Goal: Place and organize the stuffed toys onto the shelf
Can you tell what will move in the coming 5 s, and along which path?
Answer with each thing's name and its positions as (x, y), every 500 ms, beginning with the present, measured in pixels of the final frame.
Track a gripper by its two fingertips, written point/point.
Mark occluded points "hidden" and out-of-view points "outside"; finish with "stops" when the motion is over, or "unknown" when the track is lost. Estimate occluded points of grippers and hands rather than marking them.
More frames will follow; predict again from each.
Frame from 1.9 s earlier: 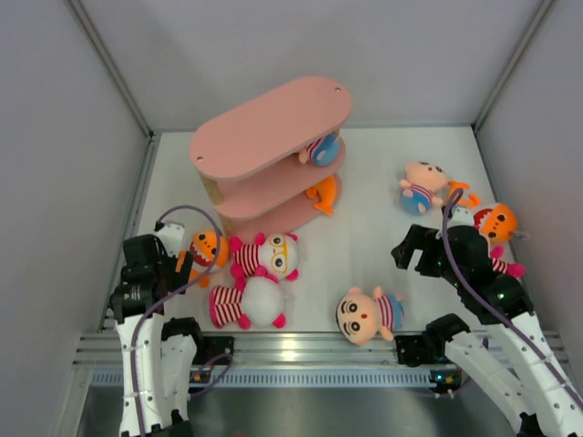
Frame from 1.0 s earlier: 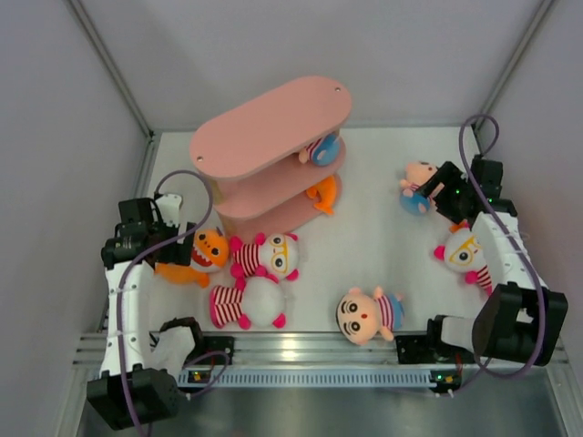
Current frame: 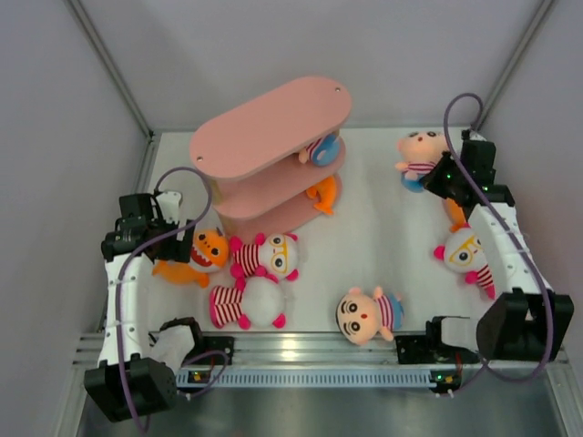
boy doll with blue shorts: (423, 158) (322, 211) (276, 181) (279, 165) stops
boy doll with blue shorts: (368, 316) (368, 316) (368, 316) (368, 316) (368, 316) (368, 316) (368, 316) (368, 316) (362, 310) (325, 260) (270, 215)
robot's left gripper: (155, 249)/(188, 254) (148, 247)/(183, 252) (143, 247)/(178, 253) (141, 247)/(177, 253) (141, 247)/(177, 253) (142, 247)/(177, 253) (142, 247)/(177, 253) (142, 247)/(178, 254) (138, 249)/(174, 256) (139, 249)/(174, 256) (132, 243)/(170, 249)
robot's right gripper: (421, 182)/(422, 183) (347, 233)/(347, 233) (297, 195)/(298, 195) (297, 179)/(299, 179) (297, 175)/(298, 175) (292, 175)/(307, 174) (330, 189)/(359, 186) (389, 291)/(418, 302) (385, 311)/(386, 312) (354, 252)/(354, 253) (284, 218)/(285, 219)

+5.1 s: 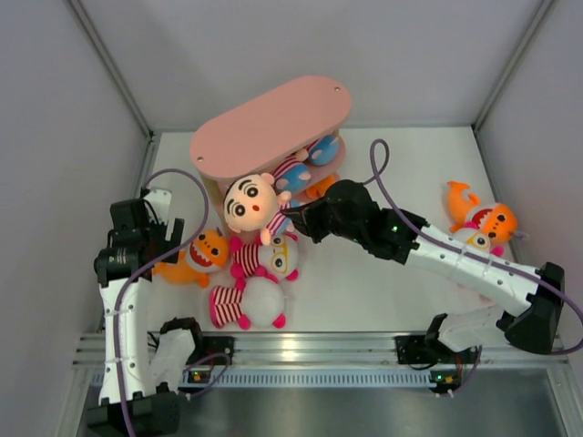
boy doll with blue shorts: (259, 206) (255, 208) (244, 194) (245, 194) (245, 194) (245, 193) (246, 188) (247, 186) (242, 181) stops
robot's left gripper: (132, 244)/(169, 249) (134, 243)/(171, 249) (133, 242)/(170, 249) (133, 241)/(170, 249) (190, 213)/(206, 226) (207, 195)/(221, 204) (204, 184)/(220, 191) (201, 180)/(221, 187) (197, 176)/(221, 185) (193, 185)/(219, 197) (180, 205)/(209, 218)
robot's right gripper: (284, 214)/(284, 215) (277, 217)/(277, 218) (265, 201)/(265, 202) (262, 196)/(264, 204) (264, 198)/(264, 201) (263, 197)/(264, 200) (262, 197)/(263, 205) (264, 196)/(265, 206) (252, 184)/(255, 206) (268, 184)/(282, 211) (426, 220)/(458, 240)

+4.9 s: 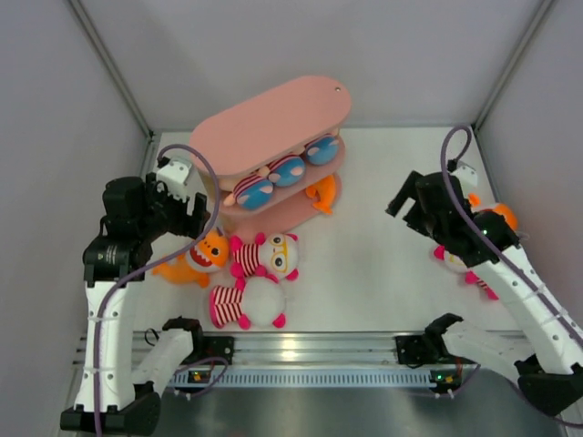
white and pink panda plush: (476, 255) (476, 256) (473, 252) (444, 223) (395, 112) (353, 77) (315, 71) (306, 87) stops
robot's left gripper: (181, 201)/(209, 214) (181, 205)/(210, 219) (176, 201)/(206, 215) (171, 199)/(202, 213) (160, 201)/(193, 213) (157, 207)/(190, 219) (156, 209)/(190, 221) stops
robot's right gripper: (392, 204)/(425, 222) (497, 261)/(516, 294) (491, 261)/(501, 283) (465, 241)/(466, 241) (446, 133)/(447, 133) (343, 85)/(343, 86) (340, 89)/(340, 95) (343, 108)/(344, 114) (339, 106)/(338, 121) (411, 105)/(420, 137) (476, 174)/(505, 206)

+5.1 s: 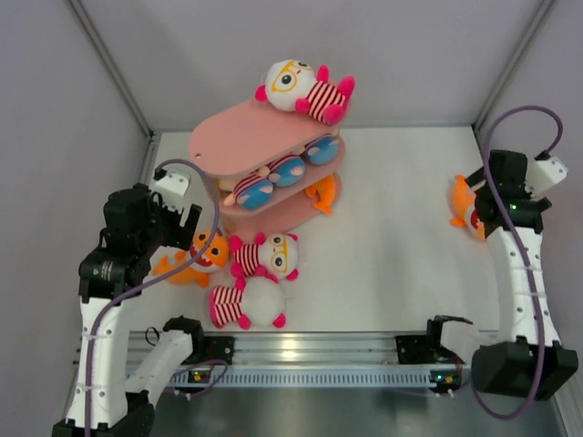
orange shark plush: (483, 211) (483, 211) (483, 209) (481, 205) (481, 204) (481, 204) (481, 204) (481, 204) (477, 196) (458, 188) (362, 221)
robot's left gripper: (157, 212)/(191, 225) (157, 211)/(190, 224) (154, 208)/(187, 221) (160, 207)/(192, 222) (186, 210)/(213, 228) (209, 211)/(230, 231) (212, 212)/(232, 236) (201, 209)/(224, 231) (196, 205)/(221, 223) (197, 206)/(222, 226) (216, 211)/(237, 238)
robot's right gripper: (485, 183)/(510, 213) (487, 223)/(502, 254) (488, 235)/(489, 236) (473, 194)/(474, 195) (398, 207)/(399, 206) (324, 225)/(324, 224) (378, 190)/(392, 184) (479, 204)/(504, 227) (486, 202)/(493, 211) (472, 172)/(473, 172) (370, 208)/(372, 207)

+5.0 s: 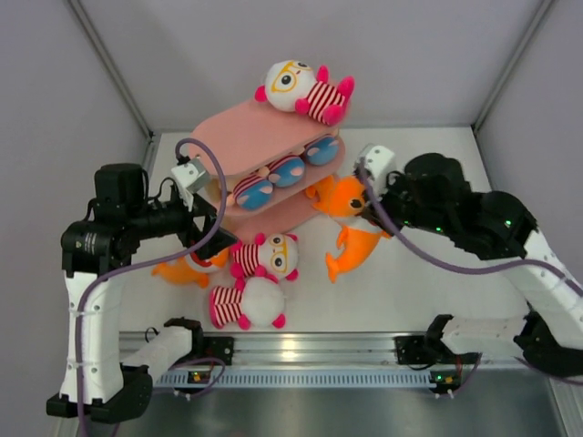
orange shark plush: (355, 223) (269, 245) (246, 250) (241, 240) (238, 216) (233, 191) (234, 187) (247, 189) (277, 198) (329, 229) (331, 234)
robot's left gripper: (217, 211)/(238, 238) (225, 215)/(242, 244) (232, 225)/(237, 232) (234, 225)/(237, 228) (221, 206)/(226, 210) (215, 181)/(220, 183) (217, 180)/(223, 182) (220, 181)/(225, 184) (212, 186)/(238, 199) (190, 192)/(222, 204) (172, 193)/(208, 204)
robot's right gripper: (362, 210)/(363, 209) (276, 227)/(277, 225) (247, 232)/(247, 229) (251, 238)/(266, 210) (278, 232)/(307, 200) (275, 241)/(303, 213) (246, 236)/(273, 215) (252, 209)/(253, 208) (297, 219)/(298, 219) (361, 249)/(362, 248) (356, 256)/(357, 256)

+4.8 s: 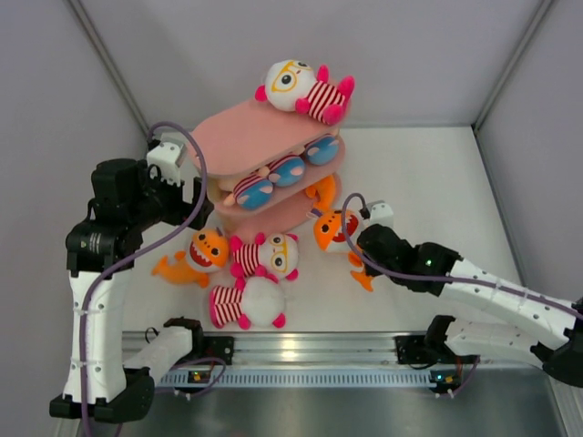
orange shark plush: (344, 240) (305, 221) (293, 208) (286, 201) (287, 201) stops
robot's left gripper: (177, 194)/(212, 205) (170, 194)/(207, 205) (167, 194)/(204, 205) (166, 193)/(203, 205) (166, 194)/(203, 205) (166, 195)/(203, 206) (161, 206)/(198, 216) (152, 259)/(187, 271) (156, 267)/(184, 273) (184, 243)/(207, 252) (206, 246)/(207, 246)
robot's right gripper: (366, 256)/(367, 256) (324, 238)/(325, 237) (305, 216)/(306, 216) (303, 208)/(304, 208) (298, 210)/(310, 211) (288, 206)/(317, 206) (292, 202)/(323, 201) (301, 213)/(332, 205) (307, 224)/(337, 211) stops

